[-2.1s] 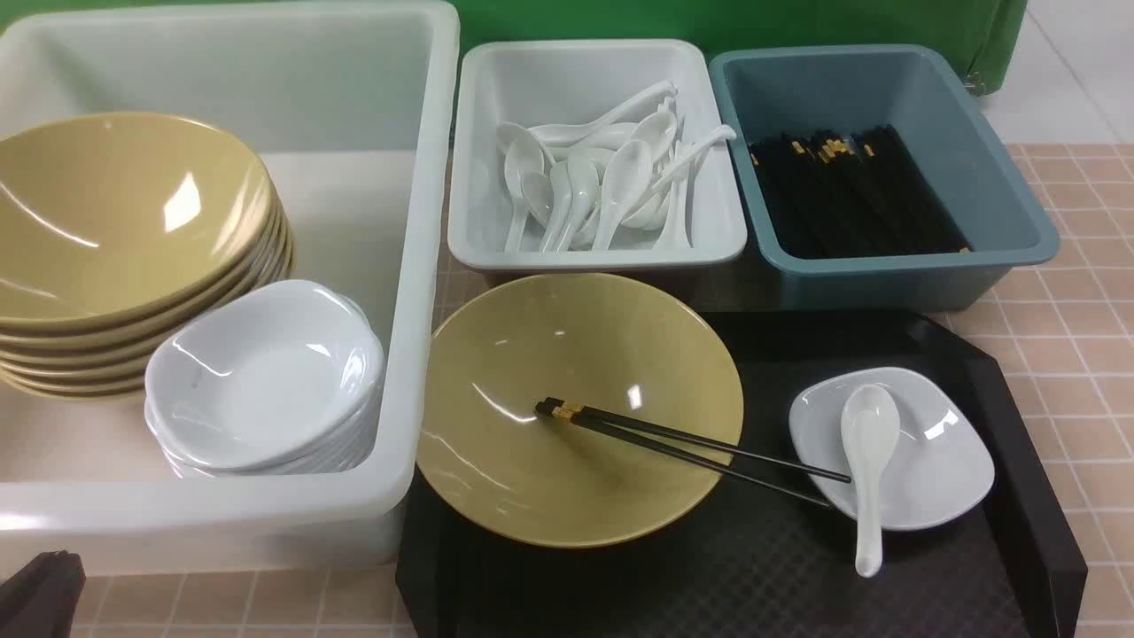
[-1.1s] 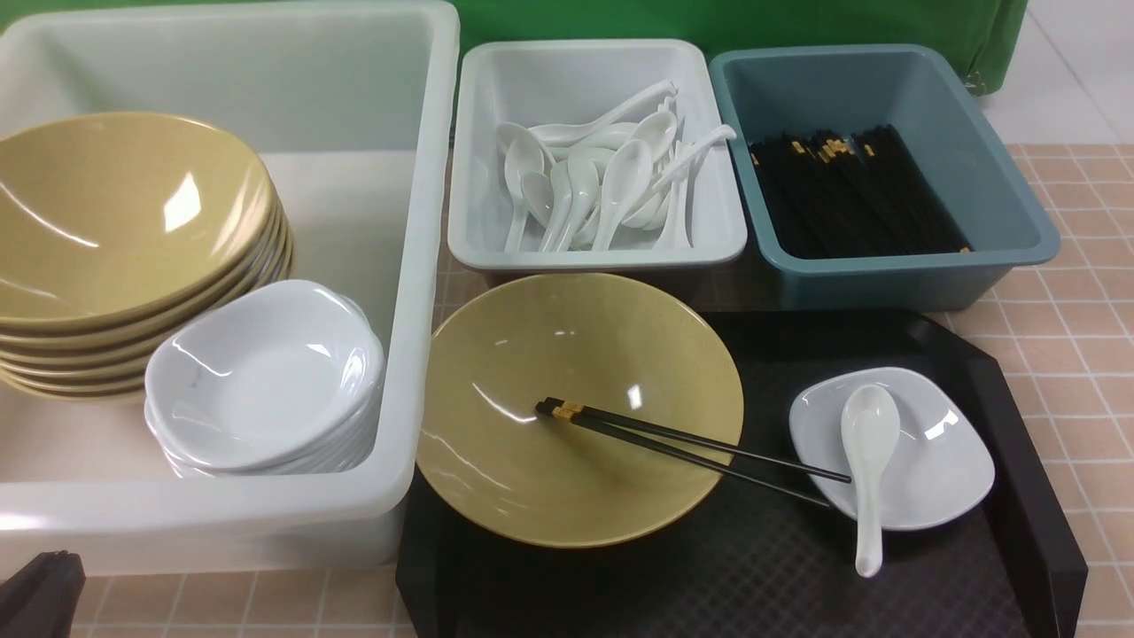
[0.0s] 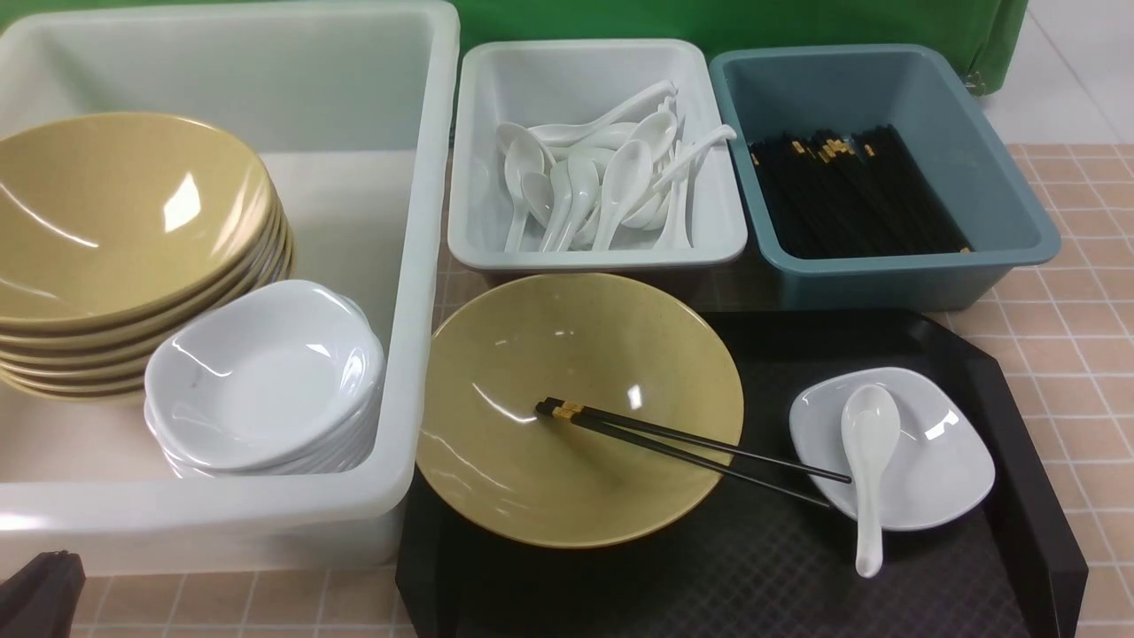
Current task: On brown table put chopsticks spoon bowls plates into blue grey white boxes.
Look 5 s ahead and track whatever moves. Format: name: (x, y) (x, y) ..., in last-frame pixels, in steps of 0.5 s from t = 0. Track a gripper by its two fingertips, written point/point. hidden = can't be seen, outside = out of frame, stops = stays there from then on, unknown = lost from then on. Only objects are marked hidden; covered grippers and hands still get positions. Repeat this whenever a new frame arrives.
pair of black chopsticks: (684, 447) (684, 447) (684, 447) (684, 447) (684, 447) (684, 447) (684, 447) (684, 447) (684, 446) (709, 405) (825, 222)
robot's left gripper: (67, 570)/(69, 571) (108, 517)/(108, 516) (111, 483)/(112, 482) (71, 514)/(73, 514) (307, 465)/(308, 466) (371, 504)/(373, 506) (359, 545)/(360, 547) (364, 521)/(365, 523) (370, 505)/(372, 507) (373, 498)/(374, 500) (490, 337)/(492, 338)
robot's right gripper: outside outside outside outside (845, 409)/(847, 403) (624, 411)/(649, 356) (614, 464)/(643, 404) (620, 444)/(634, 418) (613, 461)/(642, 406) (622, 444)/(632, 426) (782, 161)/(801, 148)

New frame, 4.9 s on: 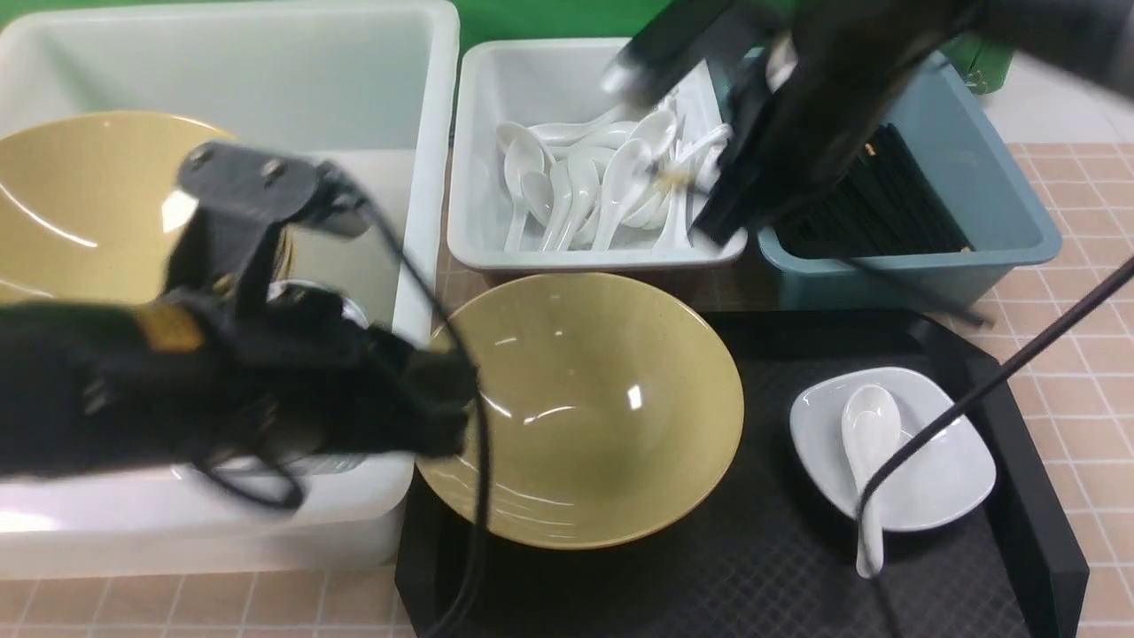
pair of black chopsticks: (815, 245) (863, 133) (854, 195) stops
white soup spoon: (870, 464) (870, 464) (870, 464) (870, 464) (865, 474) (844, 452) (760, 304) (675, 156) (669, 161) stops
small white dish: (891, 448) (891, 448) (891, 448) (891, 448) (870, 442) (851, 437) (843, 432) (835, 427) stops
robot's left gripper: (459, 386)/(461, 387) (567, 140)/(569, 141) (499, 177)/(501, 178) (339, 462)/(341, 464) (341, 466)/(342, 468) (341, 466)/(342, 467) (363, 328)/(365, 329) (346, 260)/(348, 260) (452, 243)/(453, 244) (572, 464)/(573, 468) (575, 500)/(585, 572)
robot's right gripper: (740, 233)/(756, 217) (830, 66)/(850, 64) (877, 135)/(942, 115) (891, 382)/(960, 366) (810, 493)/(875, 481) (847, 489)/(871, 482) (797, 217)/(815, 211) (637, 97)/(679, 92) (692, 51)/(734, 27) (928, 105)/(932, 100) (945, 244)/(949, 240)

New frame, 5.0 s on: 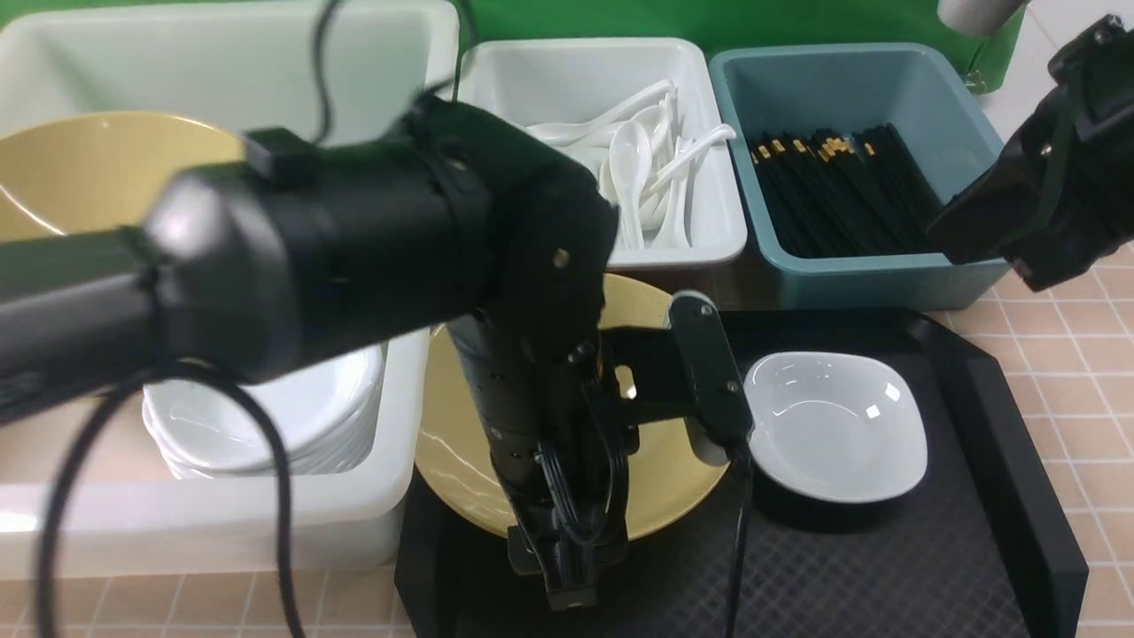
large yellow bowl: (578, 409) (574, 401) (641, 381) (399, 151) (9, 115) (40, 145) (72, 175) (97, 198) stops
small white dish: (835, 427) (835, 427) (835, 427) (835, 427) (835, 427) (835, 427) (835, 427) (835, 429) (837, 438) (682, 405) (291, 309)
robot's left gripper: (575, 500)/(585, 572) (573, 525)/(578, 568) (678, 495)/(678, 498) (539, 245)/(542, 248) (70, 103)/(73, 105) (148, 178)/(169, 192) (257, 72)/(373, 135) (720, 371)/(813, 410) (750, 416)/(803, 436) (725, 301)/(728, 302) (172, 247)/(175, 248)
robot's right gripper: (945, 244)/(949, 240) (942, 245)/(948, 240) (953, 235)/(958, 229) (1070, 106)/(1076, 99) (976, 100)/(982, 93) (960, 107)/(965, 100) (949, 127)/(954, 121) outside outside outside (718, 243)/(721, 234)

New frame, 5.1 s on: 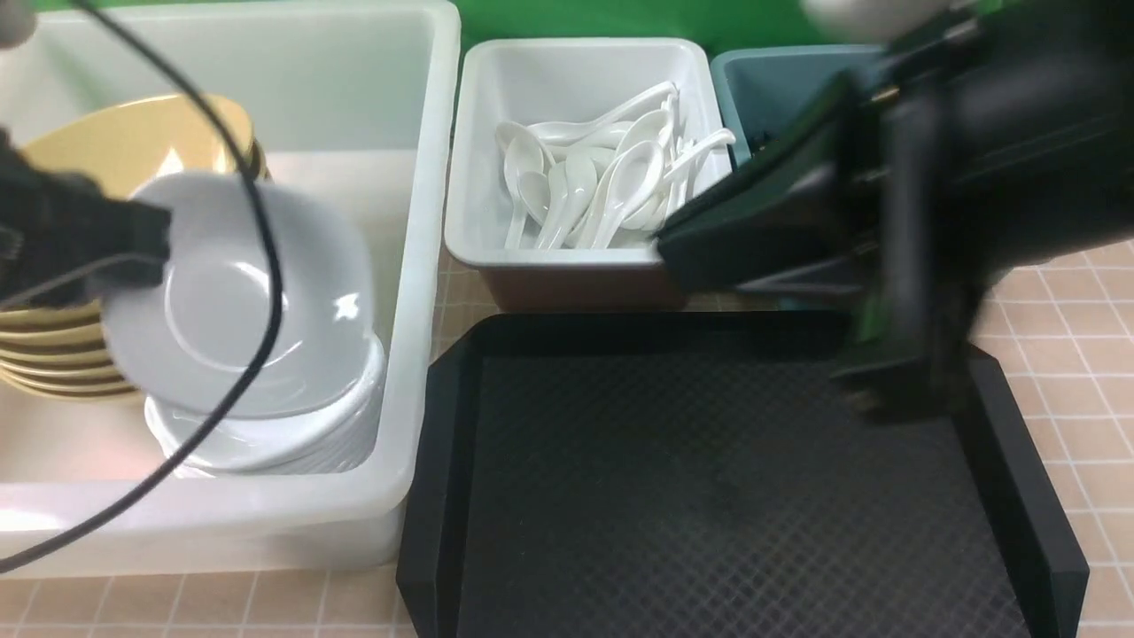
small white dish: (239, 296) (252, 343) (257, 372) stops
robot's left gripper: (148, 261)/(151, 261) (172, 330)/(205, 330) (81, 310)/(179, 318) (75, 500)/(78, 500) (60, 522)/(60, 522) (69, 532)/(69, 532) (69, 532)/(69, 532) (71, 536)/(71, 536) (73, 537)/(73, 537) (3, 495)/(3, 495) (80, 570)/(80, 570)
robot's right gripper: (675, 262)/(679, 252) (640, 280)/(644, 271) (712, 243)/(717, 234) (973, 339)/(979, 329) (970, 372)/(977, 362) (990, 377)/(997, 368) outside outside stops

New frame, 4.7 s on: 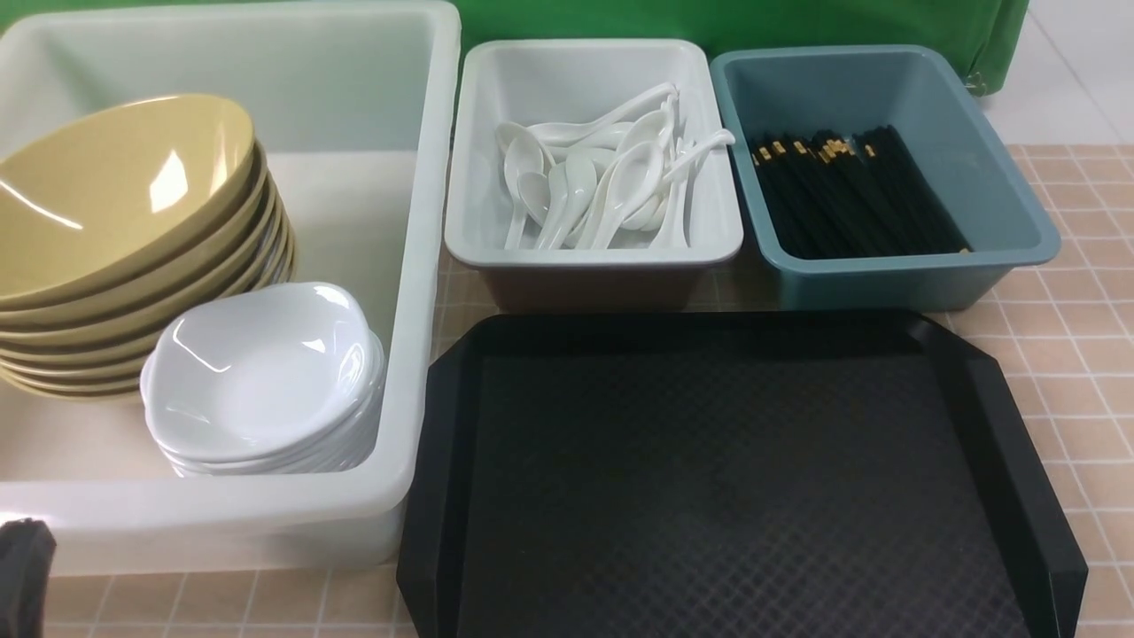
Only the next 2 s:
robot's left gripper: (39, 535)/(39, 535) (73, 571)/(73, 571) stops

